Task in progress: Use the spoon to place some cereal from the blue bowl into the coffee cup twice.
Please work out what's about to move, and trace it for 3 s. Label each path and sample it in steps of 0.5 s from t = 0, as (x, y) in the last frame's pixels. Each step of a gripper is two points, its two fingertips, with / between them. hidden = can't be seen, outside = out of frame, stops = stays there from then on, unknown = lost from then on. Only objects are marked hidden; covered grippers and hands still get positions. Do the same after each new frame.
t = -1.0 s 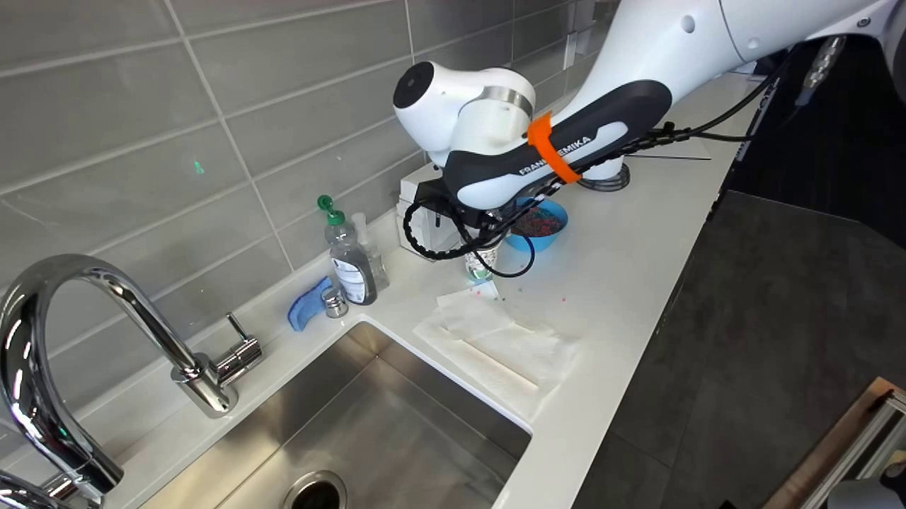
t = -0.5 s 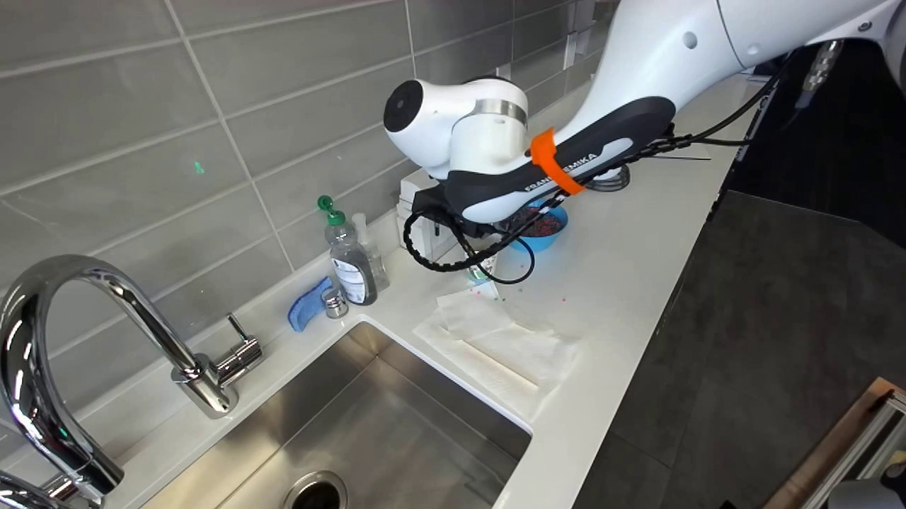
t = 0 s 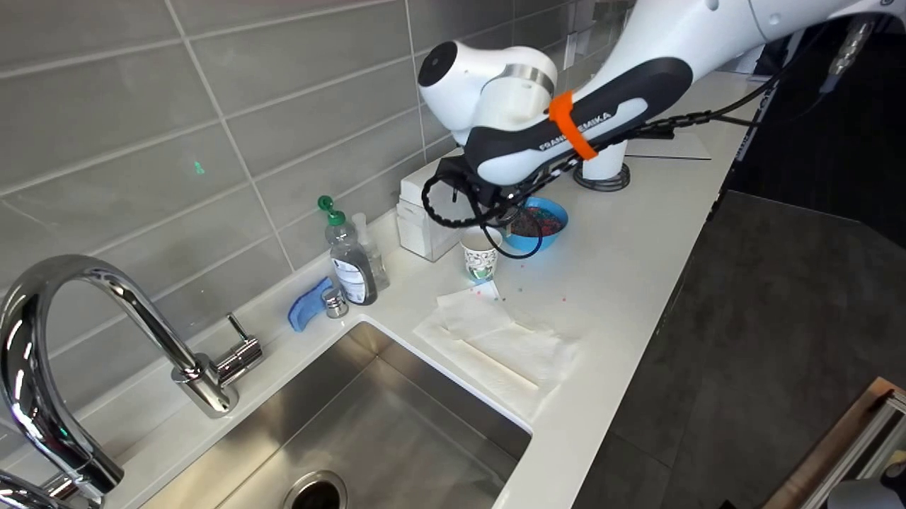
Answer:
dark spoon: (505, 213) (542, 185) (551, 189) (553, 201) (556, 211) stops
gripper: (524, 186)/(521, 185) (558, 175)/(556, 173) (556, 199)/(554, 196) (554, 212)/(553, 210) (553, 219)/(549, 216) (550, 219)/(532, 203) (561, 195)/(526, 181)

